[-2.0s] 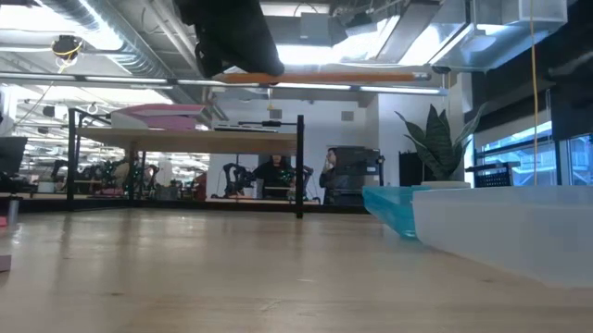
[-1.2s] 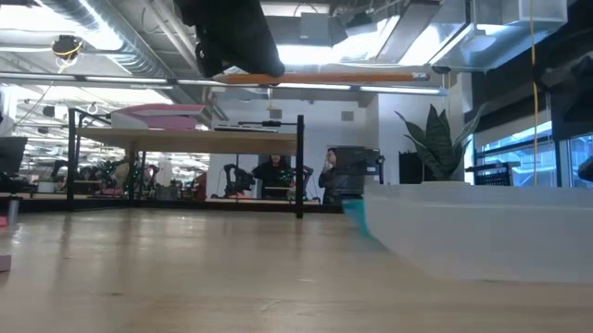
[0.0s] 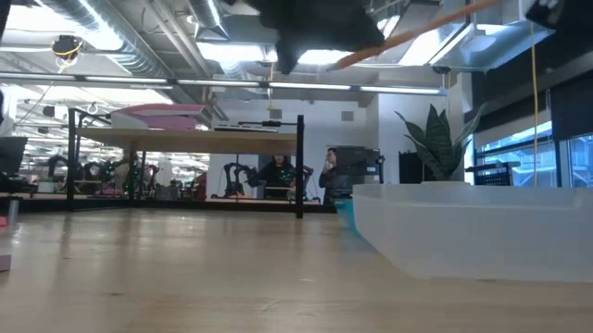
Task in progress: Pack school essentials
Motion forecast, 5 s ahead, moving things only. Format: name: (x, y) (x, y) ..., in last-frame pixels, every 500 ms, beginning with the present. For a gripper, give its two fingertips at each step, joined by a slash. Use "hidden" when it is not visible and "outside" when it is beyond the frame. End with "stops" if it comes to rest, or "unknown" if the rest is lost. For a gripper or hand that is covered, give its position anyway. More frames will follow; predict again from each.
orange pencil: (426, 29) (476, 78) (486, 136) (488, 148) (490, 151) (491, 166) (492, 172) hidden hidden hidden hidden
translucent plastic box: (489, 231) (489, 231) (488, 231) (486, 231) (483, 231) (478, 231) stops
robot's left gripper: (383, 46)/(384, 44) (424, 99)/(425, 97) (426, 160)/(427, 159) (418, 176)/(419, 176) (417, 177)/(419, 176) (416, 198)/(417, 198) (417, 197)/(418, 197) (417, 197)/(418, 197) (417, 180)/(423, 178) (367, 105)/(372, 98) (185, 90)/(195, 80)
robot's right gripper: outside/(578, 18) outside outside outside outside outside outside outside outside outside outside

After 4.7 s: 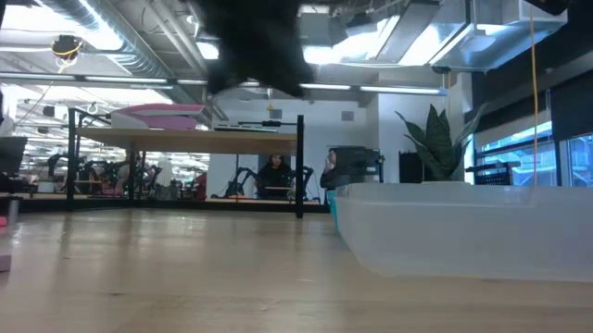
robot's left gripper: (303, 93)/(309, 82) (95, 89)/(109, 82) outside outside outside outside outside outside (72, 198)/(71, 196) (50, 134)/(56, 128) outside

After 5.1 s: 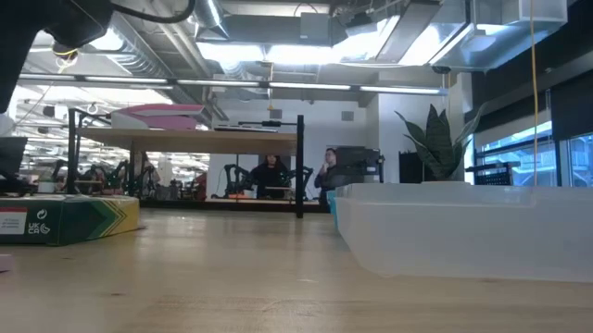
green and yellow crayon box: (57, 219) (57, 219) (57, 219) (57, 219) (57, 219) (57, 219) (54, 218) (52, 218) (59, 208) (81, 185) (171, 129)
robot's left gripper: outside (5, 125)/(23, 121) (15, 136)/(73, 125) (35, 173)/(123, 168) (37, 201)/(128, 194) (39, 223)/(131, 219) (26, 234)/(119, 235) (27, 236)/(116, 236) (26, 236)/(99, 238) (71, 215)/(131, 212) (174, 165)/(218, 145)

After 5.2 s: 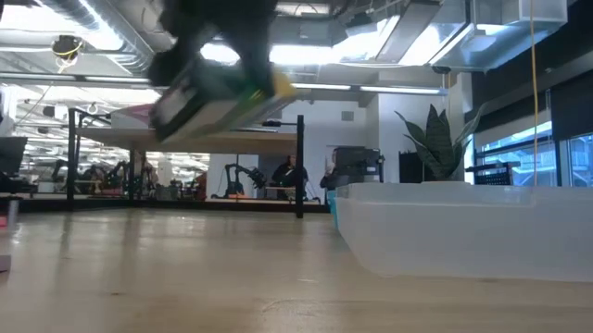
translucent plastic box: (477, 231) (477, 231) (477, 231) (477, 231) (477, 231) (471, 231) (446, 230) (426, 229) (418, 228) stops
green and yellow crayon box: (221, 100) (248, 86) (252, 86) (253, 87) (254, 88) (254, 88) (263, 80) (291, 57) (317, 72) (341, 111) (335, 155)
robot's left gripper: (230, 129)/(268, 99) (259, 111)/(290, 76) (260, 112)/(291, 77) (262, 113)/(294, 80) (262, 113)/(294, 80) (262, 113)/(294, 79) (262, 113)/(294, 79) (287, 96)/(311, 54) (344, 75)/(354, 37) (365, 126)/(375, 107) (364, 161)/(368, 152)
robot's right gripper: outside outside outside outside outside outside outside (579, 139)/(564, 149) (513, 46)/(505, 67) (500, 15)/(491, 40) (501, 13)/(492, 39)

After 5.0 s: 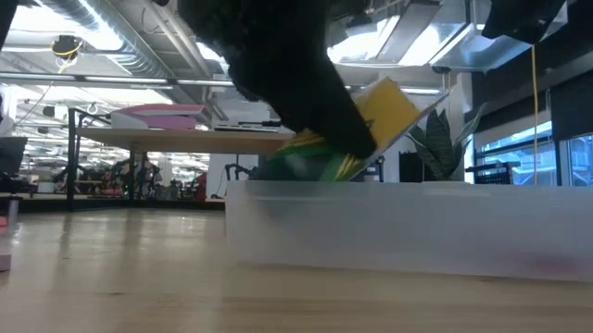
green and yellow crayon box: (335, 155) (342, 185) (348, 214) (352, 231) stops
robot's left gripper: (364, 161)/(368, 152) (363, 172)/(367, 169) (362, 173)/(367, 170) (361, 173)/(372, 167) (276, 98)/(282, 55) (113, 83)/(50, 4) (15, 119)/outside outside outside outside outside
robot's right gripper: (501, 13)/(492, 39) (501, 13)/(491, 38) (500, 13)/(491, 38) (500, 13)/(491, 38) (499, 10)/(490, 36) (498, 8)/(489, 35) (494, 9)/(485, 35) outside stops

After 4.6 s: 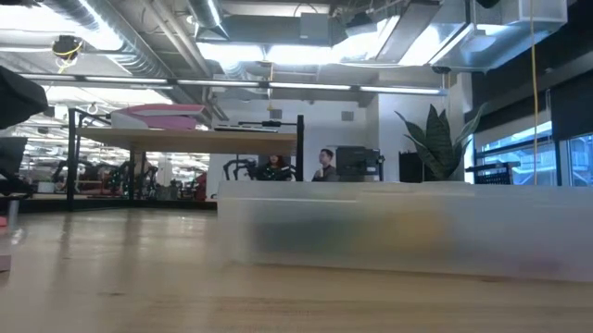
flat pink stationery item: (3, 263) (3, 263) (3, 263) (5, 263) (5, 263) (6, 253) (8, 246) (37, 202) (85, 174) (54, 152) (217, 89)
robot's left gripper: outside outside outside outside outside outside outside (46, 221)/outside (124, 194)/outside (87, 180)/outside (225, 88)/(185, 41)

